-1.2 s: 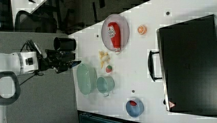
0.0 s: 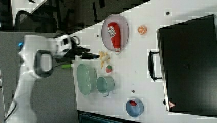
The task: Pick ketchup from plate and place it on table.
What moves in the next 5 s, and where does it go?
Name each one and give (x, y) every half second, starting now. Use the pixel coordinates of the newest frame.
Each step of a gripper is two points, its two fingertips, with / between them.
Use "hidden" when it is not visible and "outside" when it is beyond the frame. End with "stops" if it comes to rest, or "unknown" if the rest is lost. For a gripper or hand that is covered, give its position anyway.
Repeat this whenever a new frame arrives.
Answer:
red ketchup bottle: (115, 37) (115, 37) (115, 37) (114, 36) (113, 35) (111, 34) (106, 33) (96, 34) (81, 37) (107, 58) (126, 71)
black robot gripper: (99, 56)/(90, 50) (105, 46)/(98, 42) (111, 36)/(105, 34) (115, 35)/(109, 34) (118, 37)/(112, 36) (118, 37)/(111, 36) (113, 36)/(106, 35) (104, 38)/(97, 37) (92, 43)/(82, 42) (115, 64)/(107, 62) (129, 76)/(120, 72)

